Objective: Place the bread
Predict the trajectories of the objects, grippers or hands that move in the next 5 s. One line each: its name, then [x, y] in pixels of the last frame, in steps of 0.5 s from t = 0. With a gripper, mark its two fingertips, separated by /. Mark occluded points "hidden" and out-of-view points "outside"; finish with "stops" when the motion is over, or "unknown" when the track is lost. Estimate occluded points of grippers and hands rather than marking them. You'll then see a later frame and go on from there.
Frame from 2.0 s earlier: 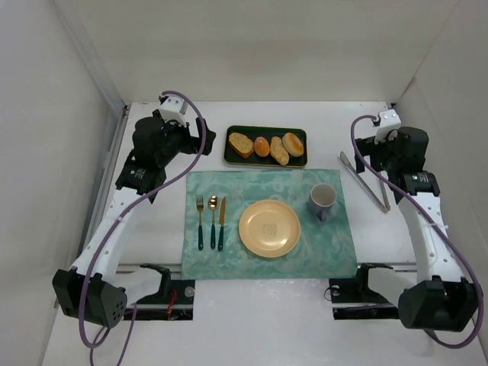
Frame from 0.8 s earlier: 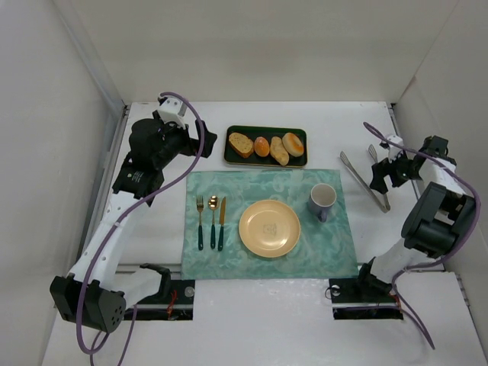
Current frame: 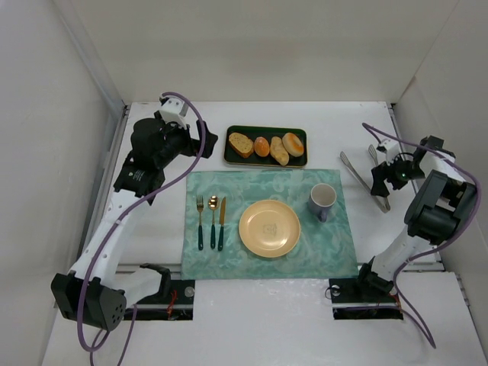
metal tongs: [371, 179] [370, 179] [369, 179] [369, 179] [370, 179] [371, 175] [376, 151] [333, 130] [274, 142] [268, 133] [269, 145]
robot's right gripper: [372, 193]/[387, 182] [366, 196]/[383, 187] [367, 190]/[386, 182] [366, 194]/[383, 186] [368, 193]/[382, 186] [370, 191]/[381, 186] [375, 163]/[388, 158] [325, 144]/[335, 134] [280, 152]/[288, 142] [271, 141]/[279, 134] [270, 152]/[279, 145]

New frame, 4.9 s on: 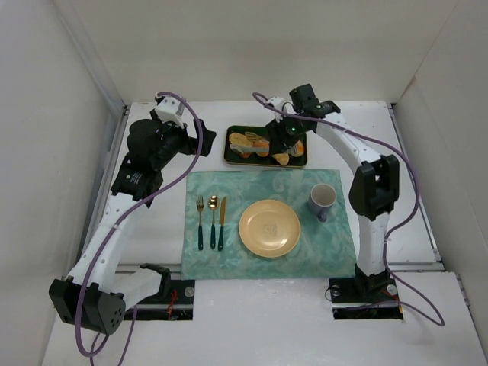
metal tongs: [269, 146] [267, 142] [264, 145] [264, 147] [263, 146] [262, 145] [262, 143] [266, 144] [283, 170] [293, 200] [301, 214]
slice of bread: [241, 144] [241, 144] [241, 144] [241, 144] [240, 144] [241, 145] [241, 143] [240, 143] [249, 169] [260, 201] [269, 218]
robot's right gripper: [270, 153]/[279, 145] [270, 149]/[279, 141] [268, 152]/[276, 144] [265, 152]/[273, 144] [267, 155]/[274, 148] [268, 153]/[273, 147] [269, 145]/[274, 140] [271, 150]/[277, 144] [290, 174]/[294, 167] [308, 210]/[310, 201] [315, 219]/[315, 209]

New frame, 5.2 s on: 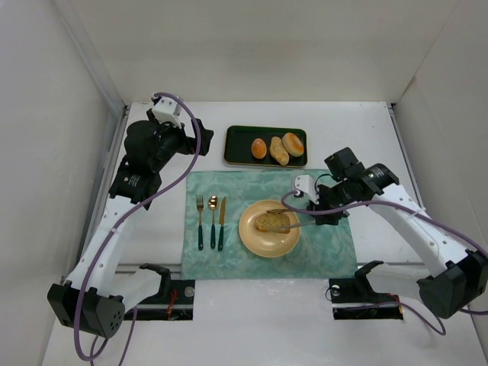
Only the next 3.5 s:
metal tongs: [304, 217] [305, 213] [317, 185] [357, 151] [375, 163] [371, 171] stops
robot's right gripper: [316, 223]/[317, 211] [317, 225]/[317, 210] [317, 197]/[321, 180] [367, 158]/[381, 150] [373, 174]/[387, 170] [367, 181]/[383, 179] [367, 185]/[385, 184] [383, 153]/[412, 146]

